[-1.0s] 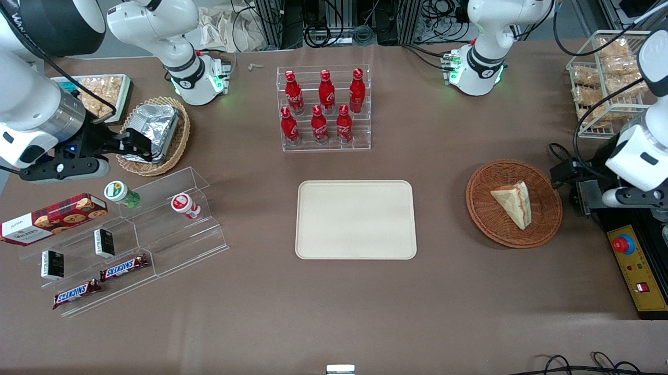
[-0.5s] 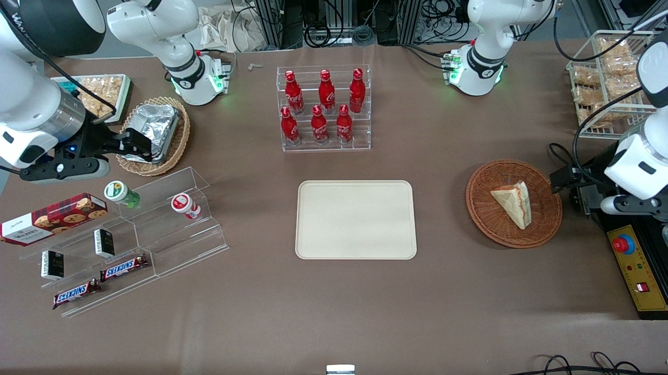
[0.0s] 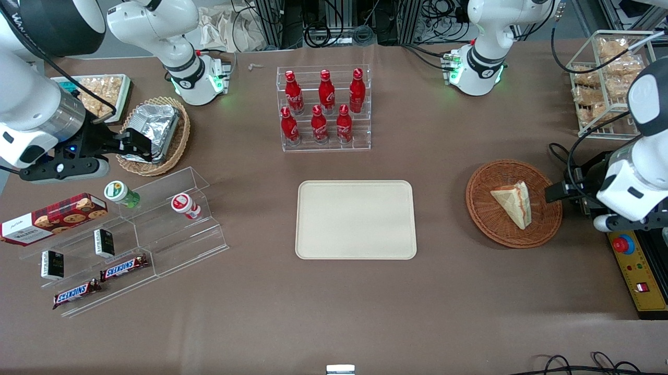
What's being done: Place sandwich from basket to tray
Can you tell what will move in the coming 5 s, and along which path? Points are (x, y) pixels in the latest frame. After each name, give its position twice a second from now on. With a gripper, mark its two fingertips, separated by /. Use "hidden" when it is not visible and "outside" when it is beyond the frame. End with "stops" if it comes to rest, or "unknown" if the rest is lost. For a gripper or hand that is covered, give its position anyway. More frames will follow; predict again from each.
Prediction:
triangular sandwich: (515, 203) (515, 203) (515, 203) (515, 203) (515, 203) (515, 203) (515, 203) (515, 203) (515, 203) (518, 201) (547, 185)
gripper: (548, 199)/(586, 196) (538, 218)/(567, 204) (524, 221)/(549, 206) (522, 216)/(544, 200) (521, 216)/(541, 199) (516, 214)/(536, 198) (511, 210)/(530, 194) (509, 208)/(527, 192) (511, 204)/(518, 199) (514, 201)/(518, 197) (547, 183)/(553, 179)

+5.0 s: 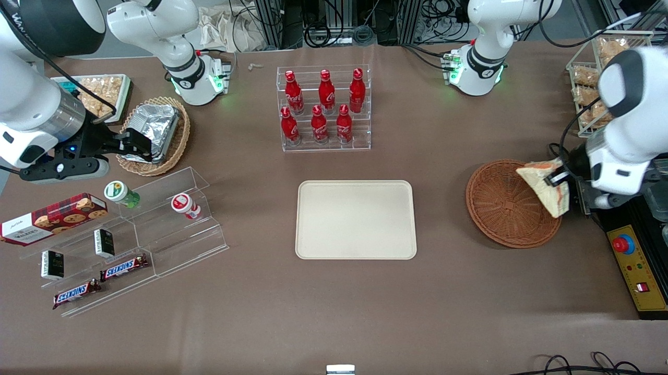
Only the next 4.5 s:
triangular sandwich: (547, 185) (528, 178) (450, 195) (400, 219) (390, 228) stops
gripper: (547, 183)/(553, 179) (527, 170)/(535, 168) (448, 186)/(454, 185) (398, 214)/(403, 214) (390, 223)/(395, 223) (390, 222)/(399, 222) (383, 223)/(410, 222) (391, 230)/(420, 228) (407, 225)/(441, 221) (455, 204)/(493, 201)

